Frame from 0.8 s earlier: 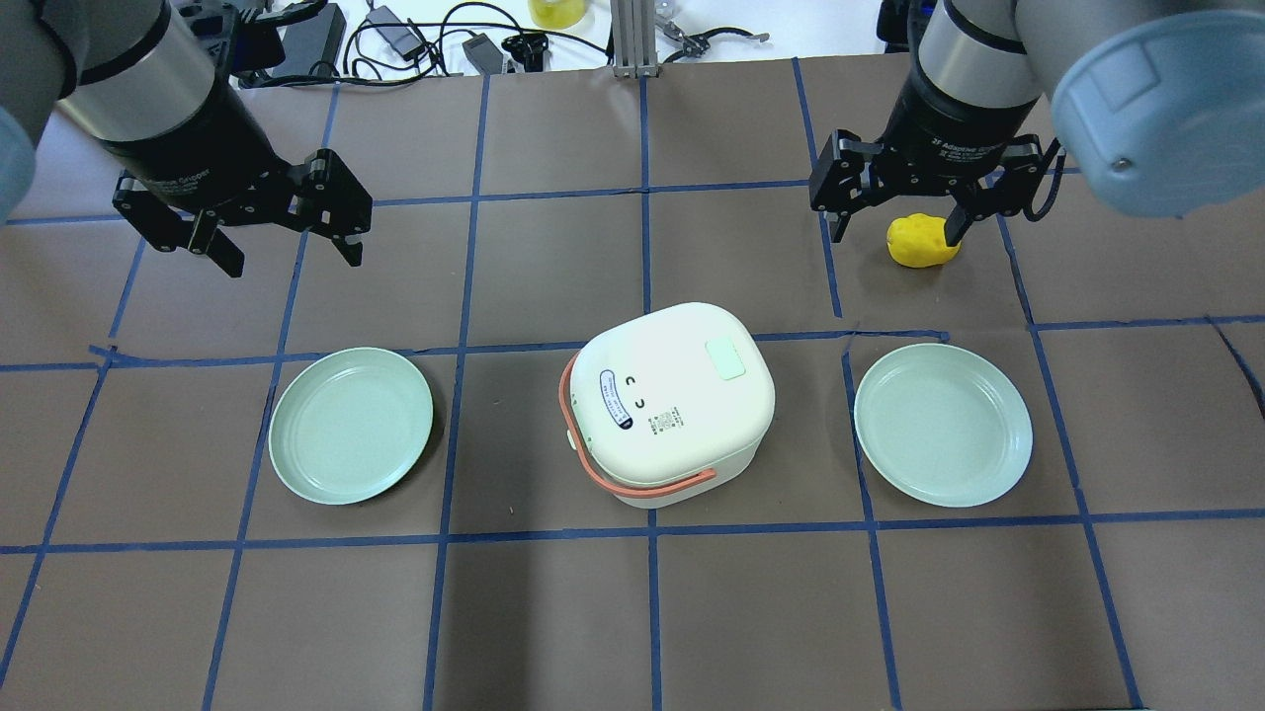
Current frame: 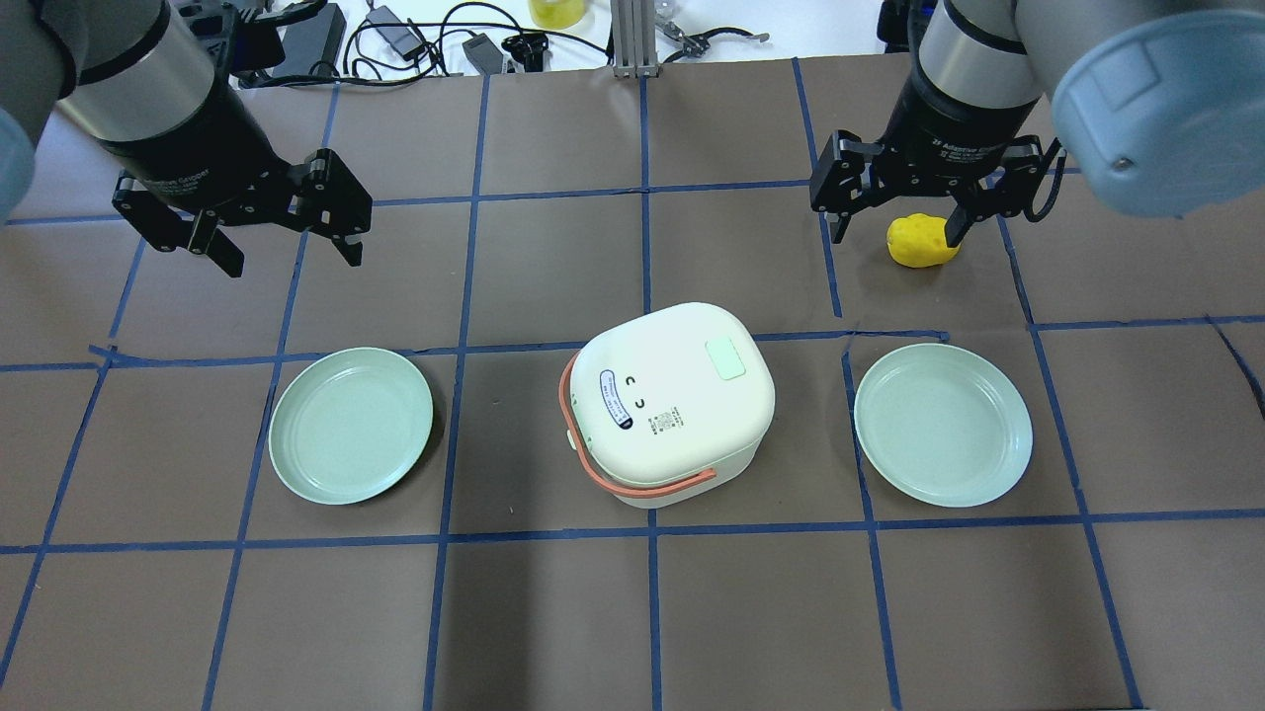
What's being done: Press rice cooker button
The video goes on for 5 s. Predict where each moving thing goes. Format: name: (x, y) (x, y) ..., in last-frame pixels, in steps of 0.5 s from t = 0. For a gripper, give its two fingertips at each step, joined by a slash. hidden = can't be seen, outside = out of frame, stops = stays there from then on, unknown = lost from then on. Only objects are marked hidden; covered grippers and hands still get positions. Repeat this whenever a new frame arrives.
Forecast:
robot's right gripper: (840, 233)/(946, 237) (844, 233)/(951, 236) (843, 231)/(950, 234) (825, 227)/(931, 232) (784, 259)/(849, 259) (751, 292)/(775, 291) (745, 320)/(745, 320) (743, 339)/(744, 339) (735, 349)/(735, 349) (730, 351)/(730, 351) (730, 359)/(730, 359)

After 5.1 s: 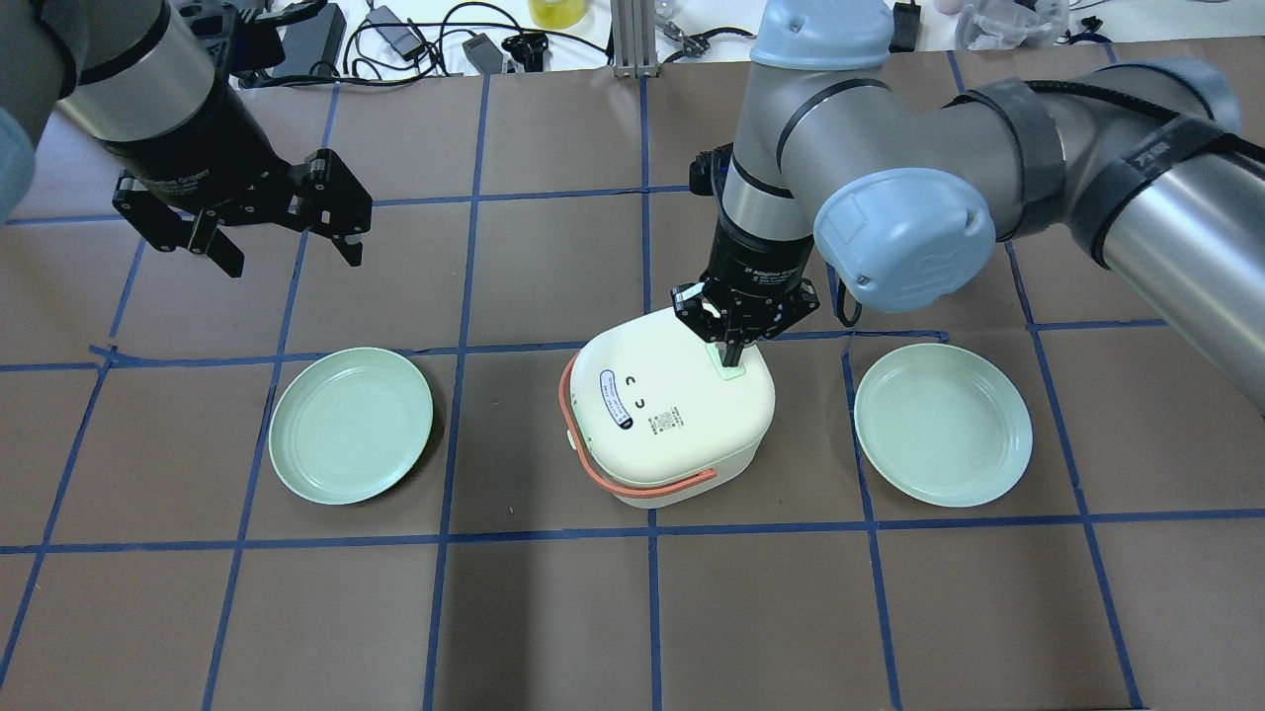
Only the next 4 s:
robot's right gripper: (730, 363)/(731, 363) (727, 361)/(728, 361) (708, 303)/(716, 304) (711, 206)/(783, 215) (766, 178)/(872, 184) (813, 174)/(920, 176) (849, 166)/(955, 166) (890, 162)/(996, 165) (899, 168)/(1008, 175)

